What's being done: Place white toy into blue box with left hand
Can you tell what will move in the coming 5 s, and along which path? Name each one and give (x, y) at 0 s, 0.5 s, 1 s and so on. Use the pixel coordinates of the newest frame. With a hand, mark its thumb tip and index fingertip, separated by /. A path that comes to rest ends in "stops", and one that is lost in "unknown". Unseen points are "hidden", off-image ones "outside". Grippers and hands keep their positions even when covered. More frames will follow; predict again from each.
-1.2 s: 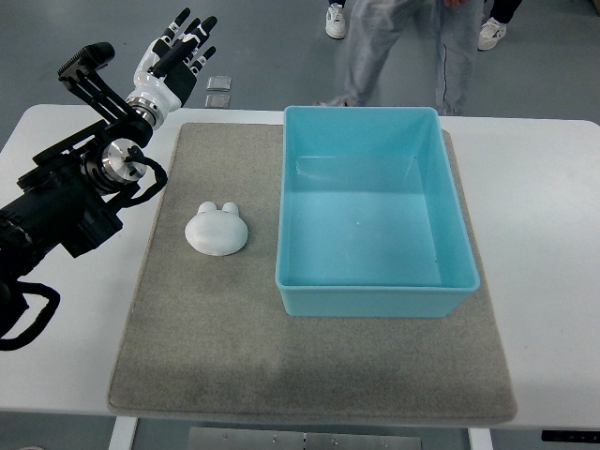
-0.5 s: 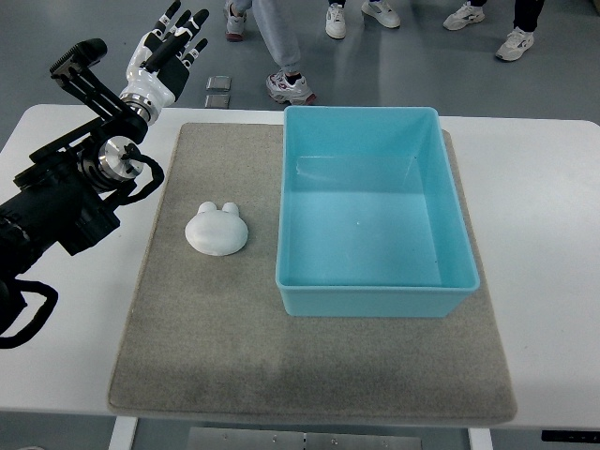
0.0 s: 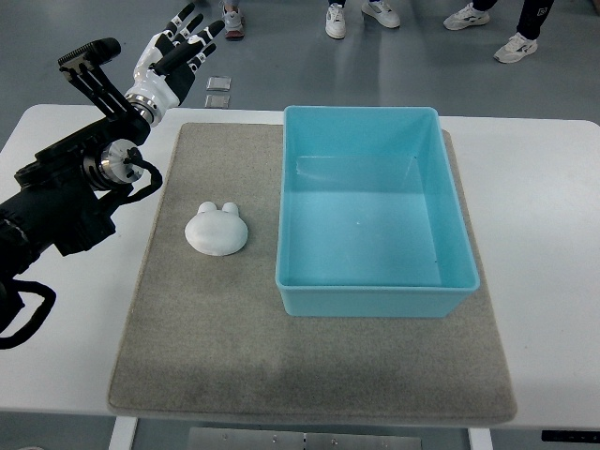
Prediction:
white toy with ears: (217, 230) (217, 230) (217, 230) (217, 230) (217, 230) (217, 230) (216, 230) (216, 232) (208, 223) (218, 181) (245, 118)
left robot hand: (222, 24)/(192, 6) (254, 65)/(237, 18) (265, 136)/(277, 69) (225, 202)/(267, 139) (206, 229)/(260, 173) (194, 247)/(255, 200) (196, 248)/(252, 205) (197, 250)/(243, 219) (204, 230)/(228, 204) (215, 188)/(238, 163) (242, 126)/(265, 97)

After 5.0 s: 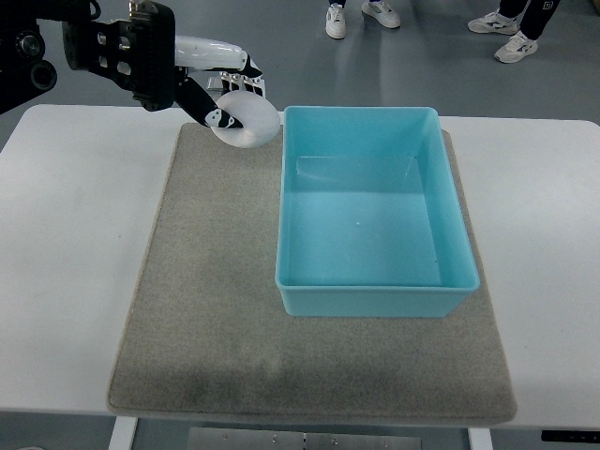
white toy with ears: (245, 118) (306, 137) (319, 164) (333, 190) (337, 208) (341, 226) stops
left robot hand: (242, 126)/(264, 97) (301, 146)/(326, 115) (312, 176)/(341, 143) (322, 205)/(355, 171) (304, 185)/(344, 138) (285, 165)/(332, 104) outside outside (188, 12)/(156, 7) (191, 12)/(164, 4) (192, 14)/(171, 4)

